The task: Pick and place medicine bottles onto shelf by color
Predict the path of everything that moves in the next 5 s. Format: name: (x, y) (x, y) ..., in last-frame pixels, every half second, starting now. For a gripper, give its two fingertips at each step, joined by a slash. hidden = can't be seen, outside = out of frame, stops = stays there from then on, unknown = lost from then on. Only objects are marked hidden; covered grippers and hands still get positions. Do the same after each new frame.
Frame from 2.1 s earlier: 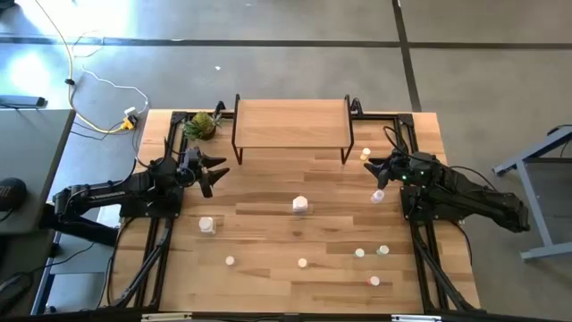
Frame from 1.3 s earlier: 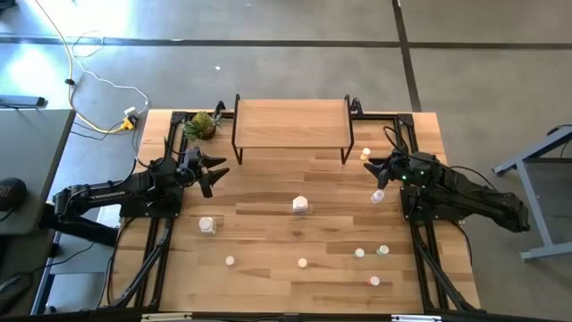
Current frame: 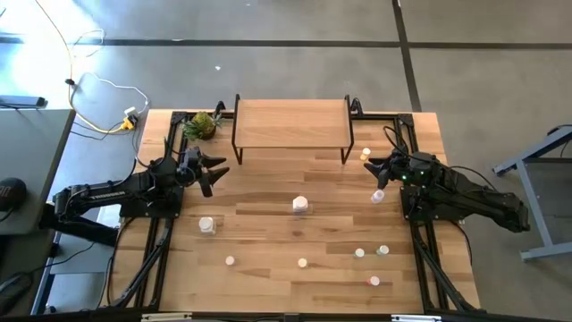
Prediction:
robot's left gripper: (227, 161)/(230, 169) (227, 163)/(230, 166) (229, 167)/(230, 172) (226, 178)/(221, 188) (231, 193)/(225, 205) (231, 225)/(225, 238) (232, 240)/(226, 254) (231, 251)/(225, 264) (234, 255)/(229, 268) (235, 256)/(231, 267) (235, 259)/(233, 265)

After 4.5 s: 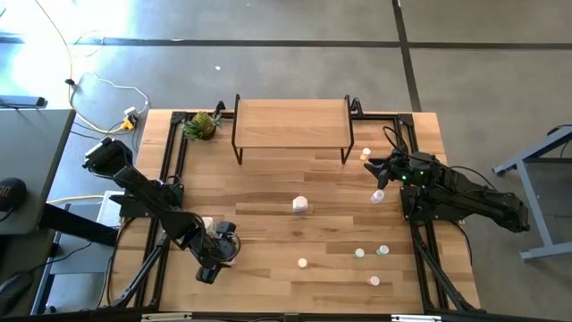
small pink bottle with white cap: (230, 261) (232, 260) (245, 244) (268, 198) (273, 143) (261, 99) (250, 79) hidden hidden hidden hidden
robot's left gripper: (235, 256)/(231, 267) (235, 259)/(233, 265) (254, 245)/(254, 252) (275, 193)/(277, 200) (278, 136)/(281, 142) (266, 92)/(269, 99) (250, 77)/(254, 82) (259, 102)/(262, 106) stops

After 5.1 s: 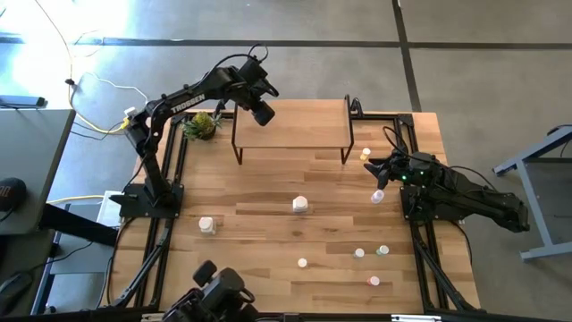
robot's left gripper: (259, 106)/(264, 112) (257, 101)/(263, 108) (255, 93)/(261, 101) (264, 116)/(270, 124) (280, 148)/(284, 156) (287, 167)/(290, 176) (288, 173)/(290, 183) (288, 181)/(288, 191) stops
robot's right gripper: (364, 164)/(368, 160) (364, 164)/(368, 160) (364, 164)/(368, 160) (364, 164)/(368, 159) (364, 164)/(368, 159) (364, 161)/(368, 158) (367, 154)/(369, 151) (380, 164)/(386, 162) (377, 184)/(385, 181) (375, 192)/(385, 186) (375, 192)/(385, 187)

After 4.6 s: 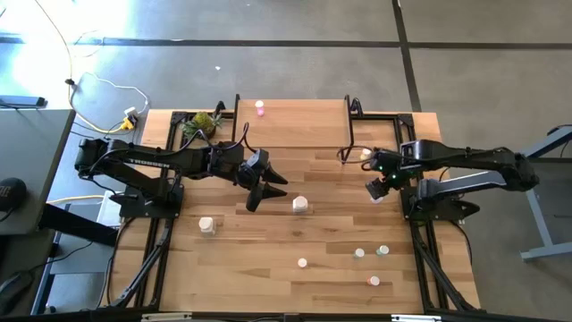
white bottle with lilac label: (377, 197) hidden hidden hidden hidden hidden (334, 147) hidden hidden hidden hidden
robot's left gripper: (288, 185)/(287, 195) (288, 184)/(287, 195) (288, 184)/(287, 195) (288, 184)/(287, 194) (288, 184)/(287, 194) (284, 164)/(284, 174) (276, 147)/(277, 157) (274, 144)/(276, 153) (273, 145)/(275, 154) (273, 146)/(275, 155) (259, 160)/(262, 169)
robot's right gripper: (375, 192)/(385, 187) (375, 193)/(385, 187) (376, 198)/(384, 190) (373, 199)/(381, 192) (376, 199)/(381, 194) (359, 197)/(364, 193) (338, 155)/(343, 150) (339, 134)/(343, 128) (338, 136)/(341, 130) (337, 135)/(342, 126) (332, 121)/(338, 111)

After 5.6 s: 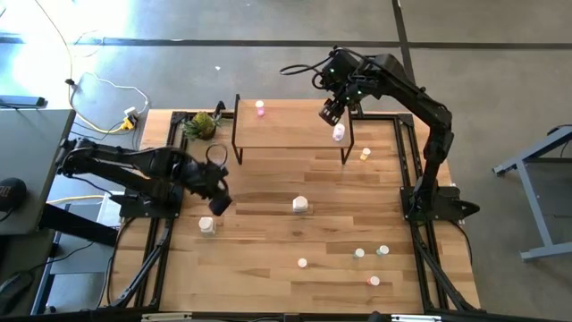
large white square bottle: (207, 225) (207, 225) hidden hidden hidden hidden hidden hidden (226, 198) (233, 155) (243, 124)
robot's left gripper: (225, 195)/(231, 203) (201, 208)/(210, 214) (196, 212)/(206, 216) (197, 216)/(208, 219) (199, 220)/(212, 222) (197, 221)/(212, 223) (198, 223)/(210, 224) (200, 223)/(210, 225) (216, 195)/(225, 198) (222, 151)/(231, 154) (226, 117)/(235, 118)
robot's right gripper: (328, 109)/(336, 99) (324, 114)/(332, 105) (322, 117)/(329, 108) (320, 116)/(328, 107) (320, 117)/(327, 107) (320, 117)/(327, 107) (320, 117)/(327, 107) (320, 117)/(327, 107) (320, 117)/(327, 107) (320, 115)/(328, 106) (325, 107)/(333, 97)

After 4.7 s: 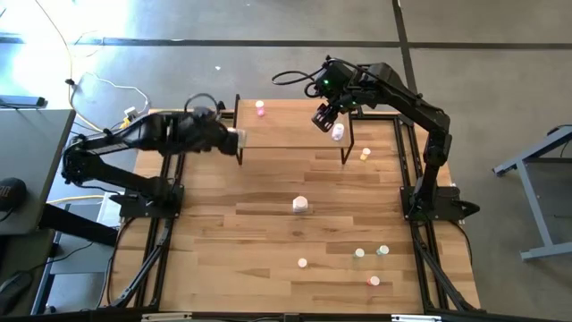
large white square bottle: (236, 138) (248, 115) hidden (251, 130) stops
robot's left gripper: (223, 135)/(232, 137) (233, 111)/(243, 112) (240, 123)/(250, 124) (242, 127)/(252, 128) (241, 125)/(252, 127) (242, 124)/(255, 126) (244, 128)/(257, 129) (244, 127)/(256, 128) (235, 115)/(246, 122) (234, 132)/(240, 142) (244, 152)/(245, 163)
robot's right gripper: (322, 112)/(330, 102) (327, 104)/(335, 94) (332, 98)/(341, 88) (333, 97)/(341, 87) (333, 97)/(341, 87) (333, 97)/(341, 87) (333, 97)/(341, 87) (333, 97)/(341, 87) (328, 114)/(336, 106) (317, 148)/(327, 141) (323, 194)/(334, 188)

